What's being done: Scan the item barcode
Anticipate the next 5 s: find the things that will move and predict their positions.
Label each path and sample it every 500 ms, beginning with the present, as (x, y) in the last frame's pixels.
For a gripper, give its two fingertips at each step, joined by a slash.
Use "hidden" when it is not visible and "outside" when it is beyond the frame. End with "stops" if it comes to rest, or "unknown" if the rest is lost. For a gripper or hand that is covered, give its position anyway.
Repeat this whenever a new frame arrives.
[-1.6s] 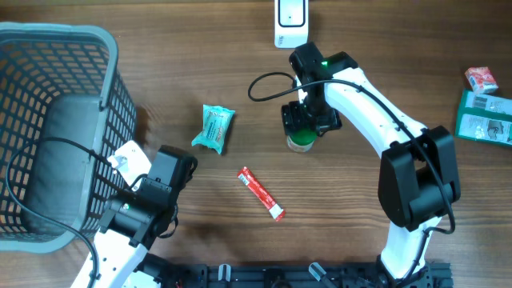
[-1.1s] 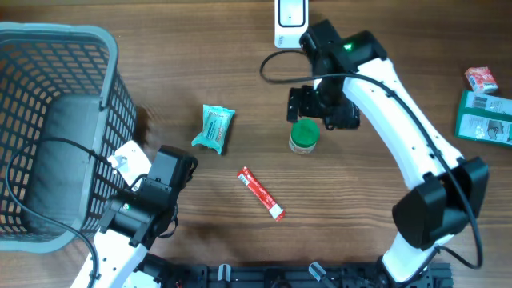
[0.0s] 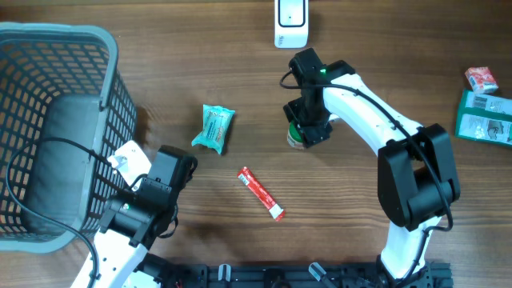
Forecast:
small jar with green lid: (300, 133) (300, 134) (301, 134) (301, 137) (302, 140) (303, 142) (294, 176) (281, 182) (276, 163) (294, 159) (307, 74)
robot's right gripper: (292, 122)/(305, 144) (287, 146)/(322, 140) (288, 116)/(317, 142) (290, 113)/(311, 143) (292, 127)/(308, 150) (289, 140)/(310, 153) (278, 177)/(301, 185) (263, 181)/(287, 187) (260, 163)/(283, 167) (276, 158)/(301, 157) (292, 77)/(320, 79)

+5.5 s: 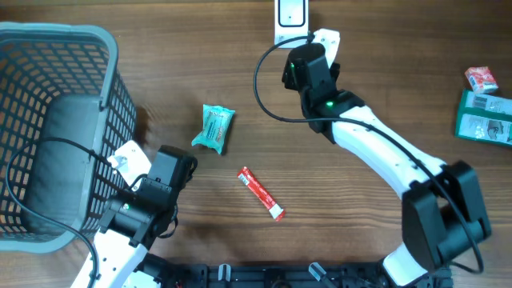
small jar with green lid: hidden (310, 20) (298, 10) hidden hidden (457, 90) (463, 89) stops
robot's right gripper: (294, 55)/(320, 60) (300, 21)/(326, 24) (279, 7)/(303, 7) (281, 4)/(305, 5) (417, 38)/(441, 50) (448, 83)/(466, 100) (488, 38)/(509, 76) (362, 54)/(387, 86) (272, 189)/(302, 180) (263, 212)/(285, 198) (268, 198)/(268, 198)

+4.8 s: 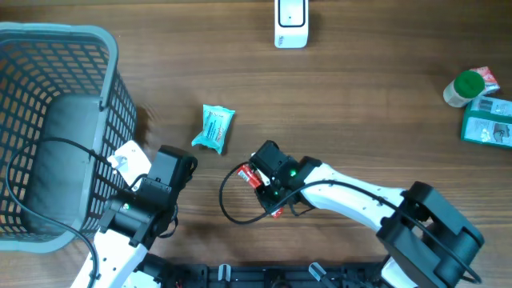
red stick sachet: (261, 191) (271, 181) (276, 151) (270, 209) (282, 128) (318, 58) (315, 36) (323, 4) (315, 4) (349, 2) hidden
robot's right gripper: (267, 199)/(268, 198) (274, 187)/(275, 187) (279, 164)/(279, 164) (278, 220)/(278, 220) (287, 135)/(287, 135) (338, 65)/(339, 65) (322, 46)/(322, 45) (329, 4)/(329, 4) (321, 6)/(321, 5) outside outside

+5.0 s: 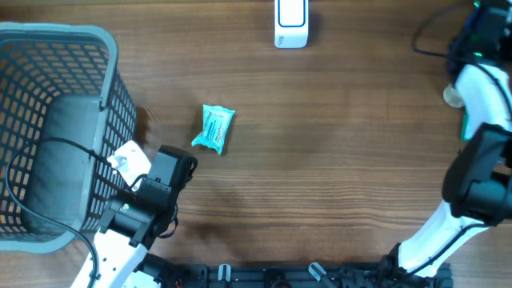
small jar with green lid: (463, 89) (463, 89) (459, 85) (455, 81) stops
teal wipes packet: (214, 129) (214, 129) (214, 129) (214, 129) (214, 129) (214, 129) (214, 129) (225, 133) (310, 136) (318, 134) (316, 134)
robot's right gripper: outside (505, 90)/(505, 91) (480, 84)/(510, 109) (479, 25)/(495, 61) (275, 72)/(300, 92) (211, 117)/(227, 129) (218, 119)/(231, 127) (237, 129)/(238, 129) (315, 125)/(316, 125) (319, 113)/(320, 113) (315, 137)/(316, 137)

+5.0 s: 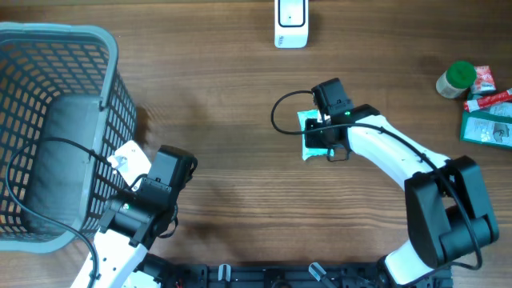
teal wipes packet: (316, 134) (322, 142) (322, 143) (325, 146) (327, 147) (326, 146) (327, 147) (328, 148) (307, 153) (276, 158) (258, 159)
robot's right gripper: (315, 137)/(316, 137) (308, 146)/(324, 147) (318, 129)/(318, 129) (308, 129)/(323, 145) (293, 129)/(325, 147) (299, 134)/(331, 134) (312, 143)/(337, 139) (321, 148)/(338, 144) (316, 149)/(320, 148) (266, 163)/(269, 164) (257, 160)/(257, 159)

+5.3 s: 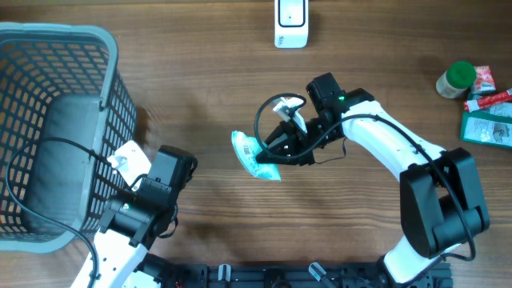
teal wipes packet: (255, 156) (256, 165) (257, 168) (267, 137) (279, 86) (290, 36) hidden hidden (354, 48) (389, 74) (425, 100)
robot's right gripper: (257, 159)/(256, 156) (258, 169)/(256, 166) (258, 169)/(256, 166) (263, 141)/(265, 139) (285, 96)/(289, 95) (297, 48)/(298, 47) (301, 19)/(302, 18) (306, 17)/(307, 17) (385, 43)/(386, 43) (464, 110)/(464, 110) (447, 73)/(464, 108)

